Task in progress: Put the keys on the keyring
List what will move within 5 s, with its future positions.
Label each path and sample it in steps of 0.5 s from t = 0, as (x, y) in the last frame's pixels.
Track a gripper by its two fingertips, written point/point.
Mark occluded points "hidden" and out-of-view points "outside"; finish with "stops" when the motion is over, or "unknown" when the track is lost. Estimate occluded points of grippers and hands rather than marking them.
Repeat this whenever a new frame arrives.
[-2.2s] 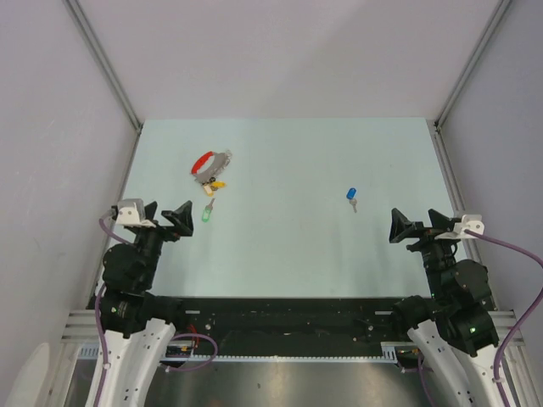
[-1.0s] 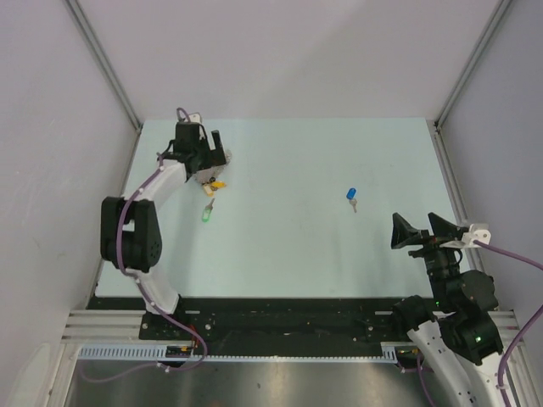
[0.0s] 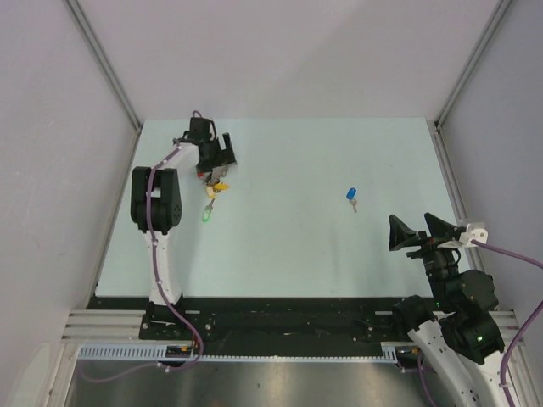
red-handled metal keyring with yellow tags: (216, 172) (270, 196) (285, 233) (277, 246) (273, 248) stops
robot's left gripper: (215, 170)/(237, 163) (269, 193)/(292, 194) (280, 245)/(301, 253) (263, 248)/(284, 257) (224, 214)/(251, 223) (201, 213)/(229, 217) stops
robot's right gripper: (392, 214)/(425, 212) (390, 215)/(423, 212) (371, 211)/(402, 206) (333, 224)/(357, 217) (290, 250)/(309, 239) (278, 265)/(295, 252) (284, 281)/(297, 268) (286, 250)/(289, 246) (282, 254)/(285, 251) (283, 248)/(284, 247) (283, 239)/(283, 239)

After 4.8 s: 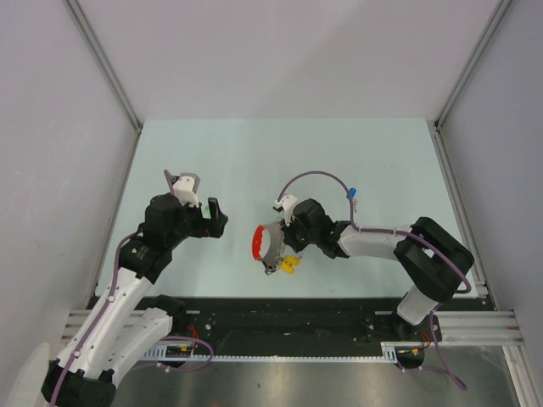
red-handled metal keyring with yellow tags: (270, 246) (270, 246) (269, 246) (267, 248) (268, 248) (271, 247) (285, 250) stops
robot's right gripper: (285, 241)/(285, 241) (281, 243)/(282, 242) (278, 249)/(280, 247) (267, 254)/(272, 247) (263, 236)/(275, 219) (276, 227)/(292, 213) (295, 241)/(310, 231) (302, 234)/(304, 233) (303, 239)/(307, 236) (319, 237)/(323, 234) (322, 239)/(329, 237)

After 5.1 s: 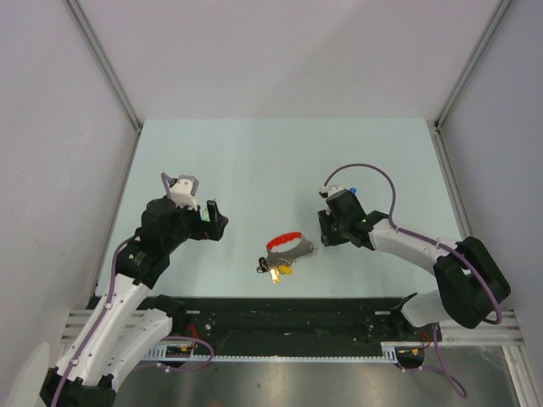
red-handled metal keyring with yellow tags: (289, 251) (289, 251) (286, 252) (277, 256) (277, 256) (277, 256) (277, 256) (277, 255) (283, 246) (294, 229) (291, 228)
robot's left gripper: (198, 214)/(226, 218) (198, 214)/(226, 219) (198, 214)/(226, 219) (198, 214)/(226, 219) (199, 214)/(227, 219) (199, 215)/(227, 219) (200, 215)/(228, 220) (200, 215)/(228, 220) (208, 215)/(234, 222) (233, 199)/(255, 214) (253, 202)/(269, 218)
robot's right gripper: (322, 240)/(329, 238) (310, 244)/(319, 241) (308, 248)/(317, 245) (296, 262)/(302, 257) (305, 249)/(311, 245) (303, 258)/(308, 253) (303, 253)/(305, 250) (303, 254)/(305, 253) (300, 239)/(300, 239) (288, 207)/(288, 207) (289, 212)/(289, 212)

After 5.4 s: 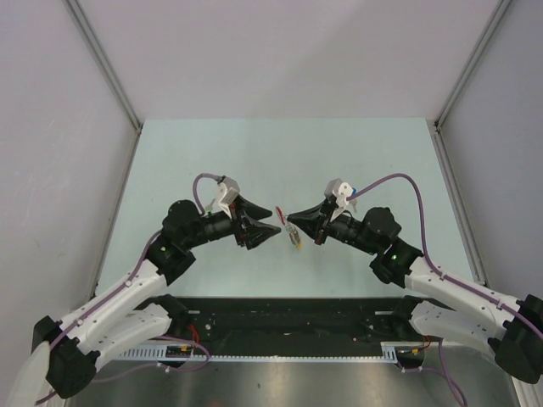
red-handled metal keyring with yellow tags: (288, 227) (291, 245) (283, 248) (288, 242) (287, 244) (268, 239) (271, 245) (269, 244) (273, 246) (279, 247) (281, 242)
robot's left gripper: (273, 214)/(281, 228) (284, 220)/(286, 226) (286, 224)/(287, 225) (287, 228)/(287, 228) (284, 225)/(284, 225) (269, 223)/(269, 223) (268, 226)/(268, 226) (268, 227)/(268, 227) (266, 233)/(266, 233) (270, 244)/(270, 244) (259, 230)/(270, 236)
robot's right gripper: (288, 216)/(288, 216) (287, 220)/(287, 220) (287, 221)/(287, 221) (287, 224)/(287, 224) (288, 225)/(295, 212) (273, 244)/(291, 218) (267, 243)/(289, 220) (267, 242)/(277, 227) (273, 237)/(274, 235) (279, 241)/(280, 239) (282, 237)/(283, 235)

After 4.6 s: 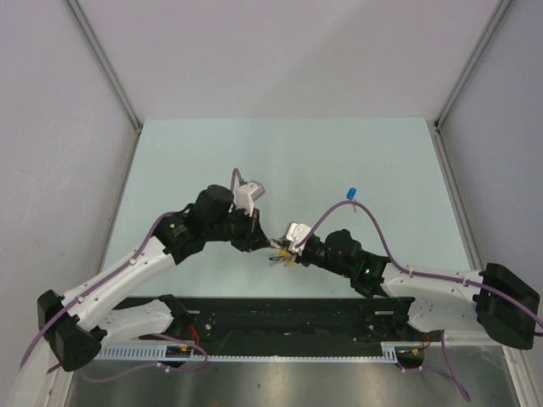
red-handled metal keyring with yellow tags: (280, 247) (282, 240) (281, 237) stops
robot's left gripper: (270, 244)/(270, 244) (256, 229)/(268, 236) (267, 235)/(274, 236) (269, 226)/(273, 223) (276, 227)/(279, 223) (280, 225)/(282, 222) (281, 223)/(281, 220) (278, 224)/(278, 221) (274, 226)/(274, 222) (273, 229)/(273, 228) (268, 232)/(268, 232)
robot's right gripper: (280, 241)/(281, 239) (283, 234)/(285, 233) (287, 230)/(288, 229) (286, 229)/(287, 228) (285, 228)/(287, 227) (285, 227)/(286, 226) (285, 227)/(286, 226) (283, 228)/(284, 227) (281, 231)/(282, 230) stops

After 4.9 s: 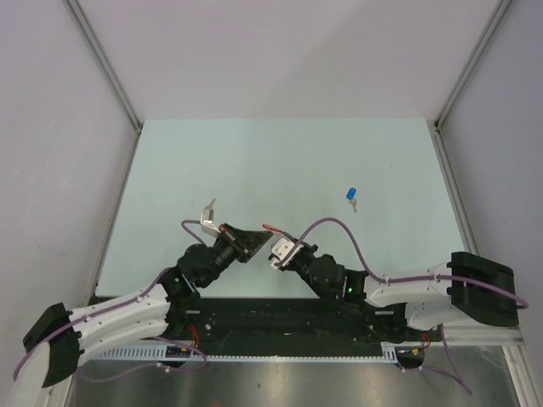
red-handled metal keyring with yellow tags: (281, 237) (284, 233) (285, 235) (284, 236) (281, 235) (280, 235) (280, 235) (281, 238) (287, 242) (281, 248) (280, 245)
robot's left gripper: (270, 231)/(270, 231) (258, 227)/(258, 227) (272, 238)/(275, 235) (275, 233)/(276, 229) (279, 229)/(279, 225) (281, 225)/(282, 223) (282, 223)/(282, 222) (280, 224)/(280, 224) (273, 230)/(273, 230) stops
robot's right gripper: (282, 235)/(283, 233) (287, 233)/(288, 231) (289, 232)/(291, 230) (287, 230)/(289, 229) (286, 230)/(288, 229) (286, 230)/(287, 229) (285, 230)/(287, 229) (286, 232)/(288, 231) (287, 237)/(288, 235) (291, 245)/(294, 241) (304, 226)/(308, 221)

